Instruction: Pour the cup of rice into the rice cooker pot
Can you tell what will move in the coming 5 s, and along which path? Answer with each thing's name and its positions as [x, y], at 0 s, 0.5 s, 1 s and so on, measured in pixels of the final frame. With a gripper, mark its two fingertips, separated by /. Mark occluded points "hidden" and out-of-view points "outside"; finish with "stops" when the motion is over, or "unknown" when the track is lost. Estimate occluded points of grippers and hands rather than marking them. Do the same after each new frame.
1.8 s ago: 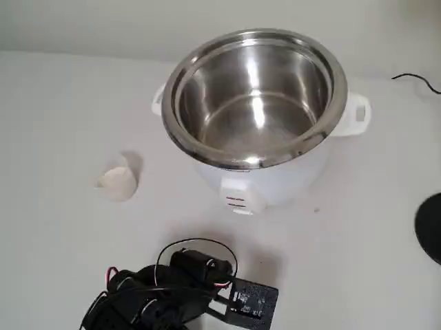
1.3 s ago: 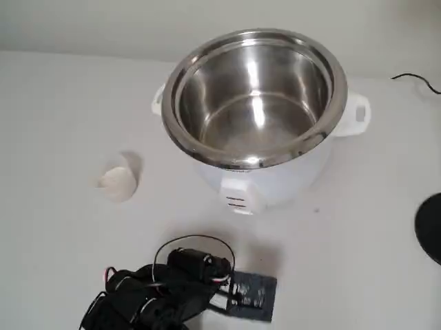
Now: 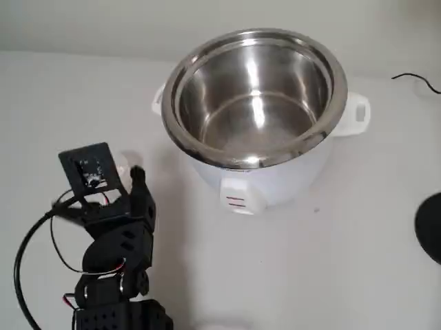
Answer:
translucent plastic measuring cup: [116, 177] [116, 177] [116, 177] [116, 177] [116, 177] [121, 171] [130, 164] [122, 148] [110, 118] [100, 77] [133, 41]
black robot gripper: [137, 169]/[55, 206] [141, 159]/[65, 197] [148, 158]/[81, 194] [147, 164]/[85, 200] [147, 162]/[89, 198] [145, 158]/[95, 186] [146, 157]/[109, 170] [144, 141]/[102, 156] [133, 111]/[88, 126] [125, 70]/[75, 85] [158, 41]/[106, 41]

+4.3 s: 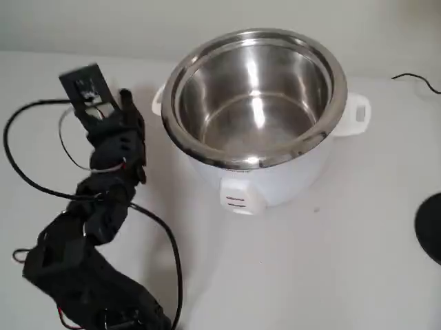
translucent plastic measuring cup: [102, 98] [110, 50] [167, 27] [207, 21] [225, 37] [229, 39] [202, 37] [170, 59] [142, 94] [114, 129] [130, 155]
black robot gripper: [125, 92]/[78, 108] [136, 45]/[83, 54] [192, 34]/[140, 20] [223, 42]/[185, 0] [222, 60]/[212, 0] [214, 65]/[232, 2] [195, 63]/[192, 3] [174, 78]/[144, 33] [157, 101]/[117, 85] [140, 125]/[90, 137] [154, 151]/[108, 165]

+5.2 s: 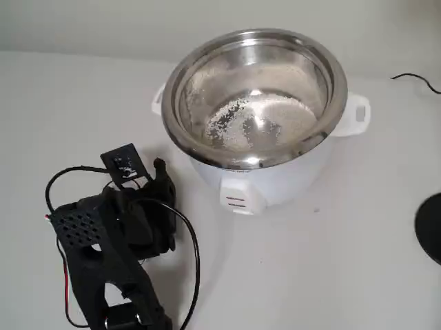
black robot gripper: [159, 162]/[116, 176] [162, 175]/[118, 185] [162, 176]/[104, 181] [162, 176]/[90, 177] [173, 185]/[114, 180] [201, 204]/[195, 195] [211, 246]/[210, 238] [216, 259]/[216, 252] stops

